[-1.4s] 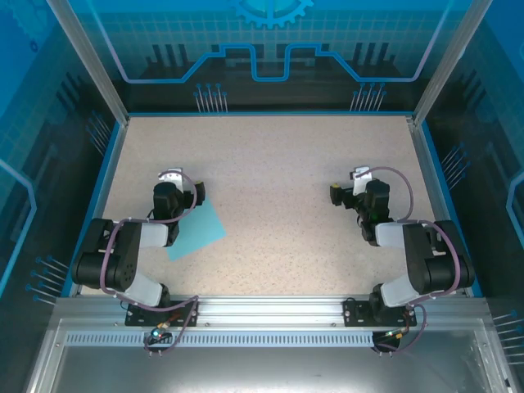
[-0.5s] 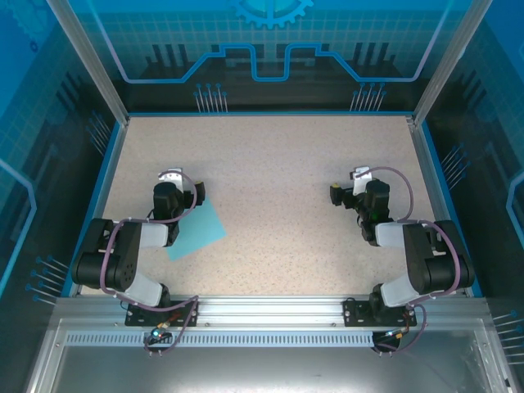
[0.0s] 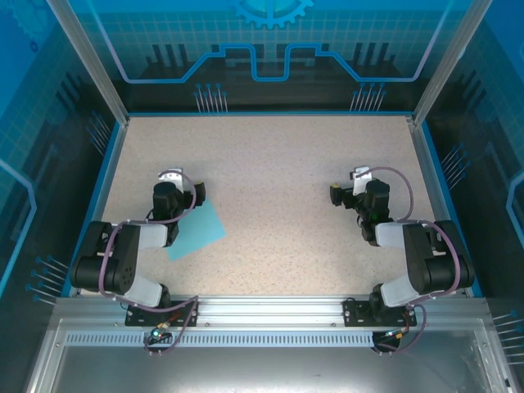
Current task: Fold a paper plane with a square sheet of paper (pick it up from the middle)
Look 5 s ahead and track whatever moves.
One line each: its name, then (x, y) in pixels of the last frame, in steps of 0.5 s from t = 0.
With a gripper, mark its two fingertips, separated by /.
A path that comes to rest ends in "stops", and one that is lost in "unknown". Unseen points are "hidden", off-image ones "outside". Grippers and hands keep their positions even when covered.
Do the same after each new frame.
light blue paper sheet: (189, 226) (191, 226) (193, 226) (196, 226) (220, 224) (234, 223) (245, 225) (273, 229) (282, 236) stops
robot's left gripper: (170, 185)/(197, 184) (158, 177)/(183, 164) (182, 229)/(204, 211) (213, 236)/(237, 225) (261, 234)/(286, 229) (205, 220)/(230, 208) (193, 224)/(218, 212) (211, 223)/(234, 213) (219, 216)/(243, 206) (215, 208)/(238, 199) (215, 212)/(239, 203)
robot's right gripper: (336, 185)/(363, 180) (344, 168)/(372, 171) (301, 208)/(325, 209) (305, 219)/(331, 222) (311, 222)/(337, 226) (261, 206)/(278, 207) (232, 214)/(248, 214) (273, 224)/(288, 228) (271, 214)/(292, 218) (282, 207)/(311, 208) (276, 219)/(304, 218)

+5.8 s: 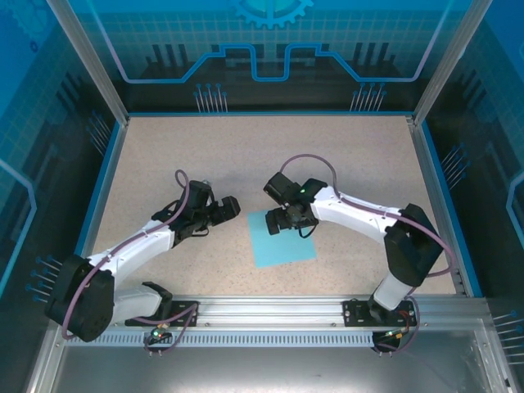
light blue paper sheet: (282, 236) (282, 236) (282, 236) (277, 231) (270, 224) (263, 216) (266, 222) (271, 227) (275, 226) (272, 212) (277, 218)
robot's left gripper: (211, 217)/(235, 207) (211, 216)/(235, 206) (210, 216)/(234, 207) (209, 218)/(234, 208) (209, 217)/(234, 208) (208, 216)/(233, 206) (210, 217)/(235, 208) (218, 219)/(241, 211) (227, 222)/(249, 213) (232, 205)/(254, 195) (237, 209)/(258, 199)
robot's right gripper: (276, 227)/(302, 221) (270, 238)/(295, 229) (266, 241)/(293, 234) (267, 240)/(291, 235) (274, 238)/(285, 236) (259, 218)/(266, 218) (253, 220)/(260, 222) (273, 228)/(281, 231) (276, 229)/(284, 232) (269, 206)/(276, 210) (274, 215)/(285, 221)

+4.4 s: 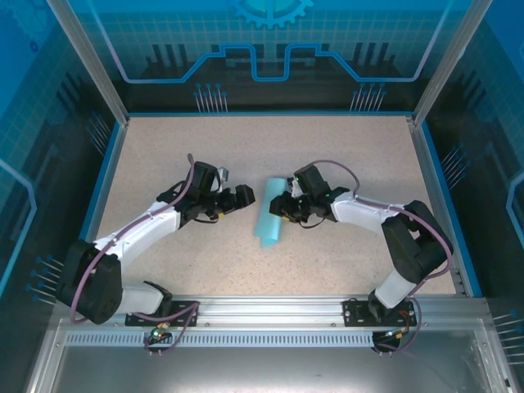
light blue paper sheet: (271, 211) (276, 217) (282, 223) (284, 224) (286, 226) stops
robot's left gripper: (231, 208)/(253, 199) (236, 209)/(257, 199) (247, 212)/(267, 204) (258, 215)/(271, 210) (280, 222)/(284, 221) (282, 229)/(282, 229) (281, 229)/(282, 229) (276, 217)/(279, 216) stops
robot's right gripper: (270, 211)/(277, 215) (273, 212)/(283, 217) (281, 223)/(296, 229) (287, 228)/(301, 232) (290, 228)/(302, 233) (289, 228)/(303, 233) (293, 227)/(302, 231) (294, 230)/(304, 235) stops

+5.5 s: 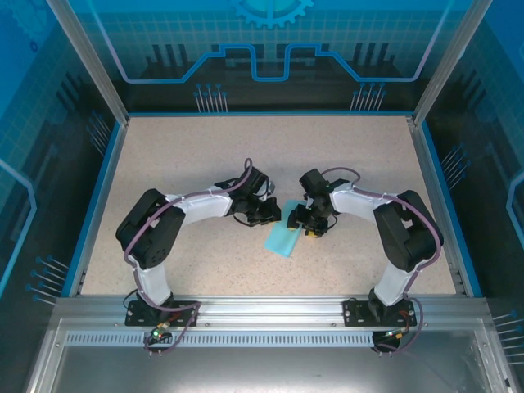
robot's right gripper: (292, 229)/(306, 234) (292, 230)/(307, 234) (292, 230)/(307, 234) (293, 226)/(308, 231) (294, 221)/(295, 221) (291, 232)/(292, 232) (293, 237)/(294, 238) (290, 238)/(292, 238) (291, 245)/(291, 246) (288, 243)/(290, 244) (290, 252)/(291, 252)

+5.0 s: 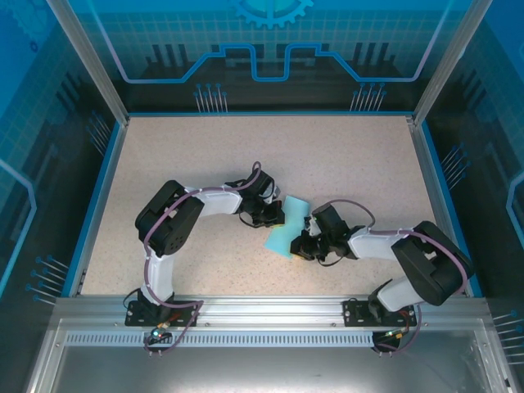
robot's right gripper: (290, 252)/(291, 252) (287, 254)/(288, 254) (291, 249)/(292, 249) (295, 229)/(297, 230) (304, 235)/(305, 236) (299, 221)/(301, 223) (302, 230)/(303, 230) (301, 217)/(302, 217) (305, 217)/(307, 218) (306, 216)/(306, 217) (311, 206)/(312, 207)

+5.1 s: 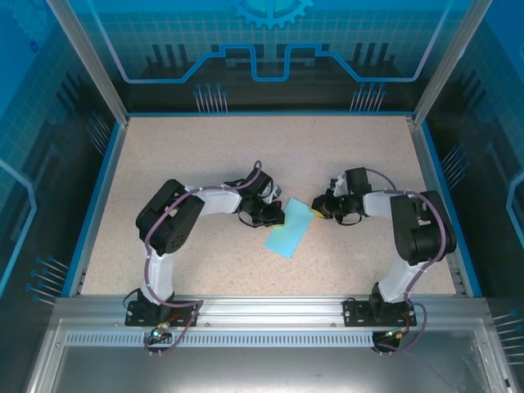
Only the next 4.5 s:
robot's right gripper: (310, 209)/(311, 209) (311, 208)/(312, 209) (310, 211)/(310, 211) (305, 209)/(306, 210) (298, 228)/(299, 229) (294, 240)/(296, 241) (284, 251)/(285, 251) (283, 247)/(285, 248) (287, 252)/(288, 252) (294, 228)/(295, 229)

